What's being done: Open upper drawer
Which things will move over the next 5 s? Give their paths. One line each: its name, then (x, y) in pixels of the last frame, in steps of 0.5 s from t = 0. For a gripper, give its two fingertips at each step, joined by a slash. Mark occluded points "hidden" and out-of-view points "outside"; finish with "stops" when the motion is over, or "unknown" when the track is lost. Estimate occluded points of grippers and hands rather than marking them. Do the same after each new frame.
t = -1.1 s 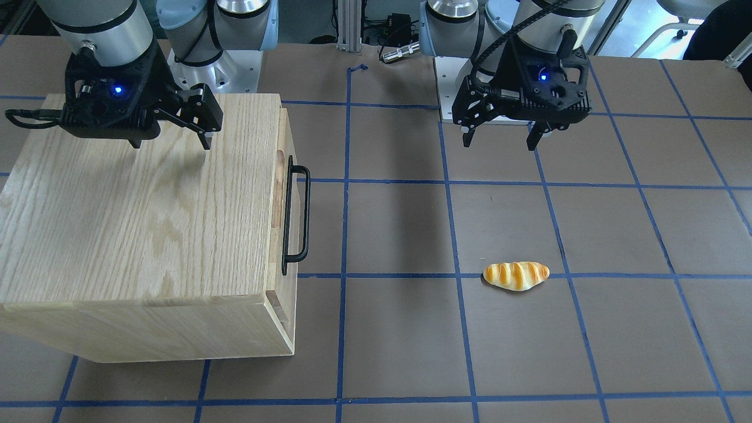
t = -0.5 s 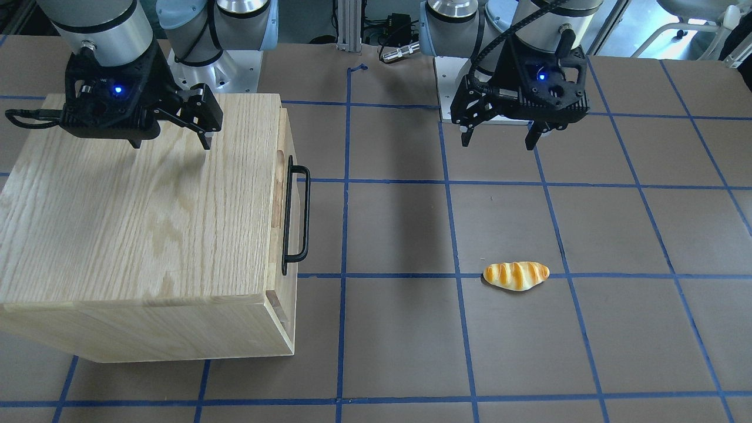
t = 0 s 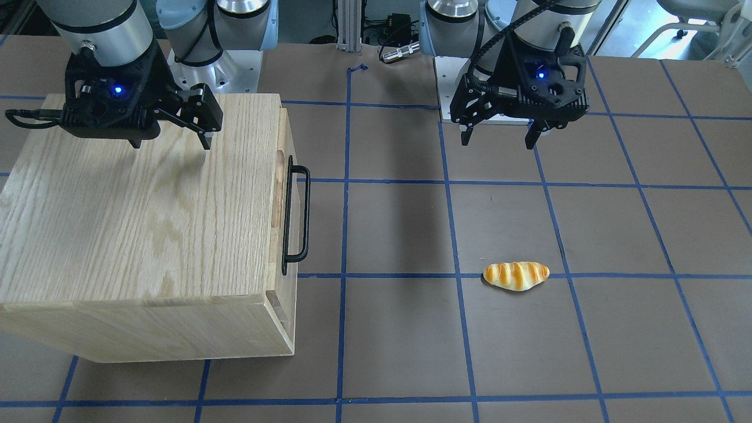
wooden upper drawer with black handle: (201, 215) (201, 215) (201, 215) (201, 215) (201, 215) (201, 215) (221, 215) (269, 215) (318, 215) (341, 215) (354, 215)
robot's left gripper: (528, 141)/(467, 140) (524, 141)/(464, 140) (515, 152)/(457, 151) (444, 192)/(388, 188) (372, 218)/(318, 210) (356, 230)/(305, 222) (365, 229)/(315, 223) (410, 235)/(360, 231) (470, 230)/(420, 228) (515, 222)/(466, 223) (537, 178)/(483, 181)

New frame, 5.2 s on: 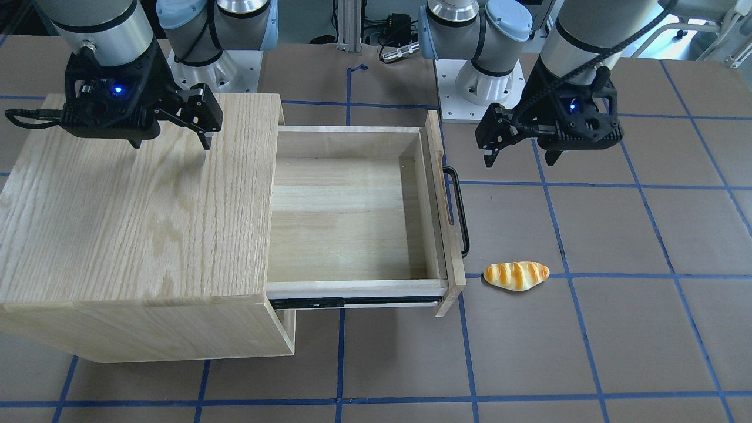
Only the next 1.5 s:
robot's left gripper: (548, 157)/(491, 161) (557, 140)/(496, 145) (550, 151)/(490, 153) (543, 151)/(483, 151)

